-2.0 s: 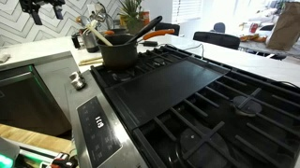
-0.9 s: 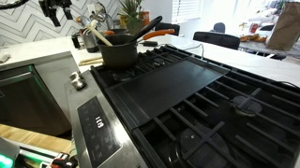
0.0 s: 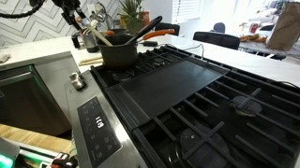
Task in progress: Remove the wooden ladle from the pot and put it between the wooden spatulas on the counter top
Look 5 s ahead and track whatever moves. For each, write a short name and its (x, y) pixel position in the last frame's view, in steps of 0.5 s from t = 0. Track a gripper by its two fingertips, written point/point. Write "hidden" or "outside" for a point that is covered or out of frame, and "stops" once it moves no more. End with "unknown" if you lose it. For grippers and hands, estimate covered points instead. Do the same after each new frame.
wooden slotted ladle: (106, 41) (106, 41) (106, 41) (106, 41) (106, 41) (106, 41) (107, 41) (107, 39) (108, 37) (107, 31) (106, 23)
gripper: (84, 18)/(81, 29) (85, 16)/(81, 28) (91, 19)/(86, 31) (93, 28)/(90, 34) (95, 26)/(93, 31) (94, 25)/(92, 31) (95, 25)/(94, 30) (95, 23)/(94, 26) (94, 22)/(94, 24) (91, 16)/(91, 17) (85, 4)/(85, 6)

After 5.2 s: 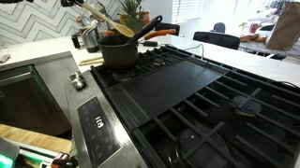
wooden slotted ladle: (106, 20) (104, 11) (102, 12) (102, 15) (99, 23) (95, 32) (93, 35) (94, 39) (96, 46) (98, 52) (98, 55)
gripper: (83, 2)/(83, 4) outside (79, 3)/(79, 5) (79, 4)/(79, 7) (82, 16)/(82, 18) (84, 28)/(84, 30) (84, 30)/(84, 32) (82, 35)/(82, 37) (82, 43)/(82, 44) (85, 49)/(86, 51) (86, 52)/(87, 55)

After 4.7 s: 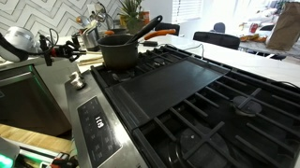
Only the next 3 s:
gripper: (86, 51)/(86, 53) (86, 50)/(87, 56) (82, 43)/(84, 56) (79, 37)/(80, 50) (70, 30)/(68, 42) (56, 20)/(52, 30) (49, 22)/(42, 25)

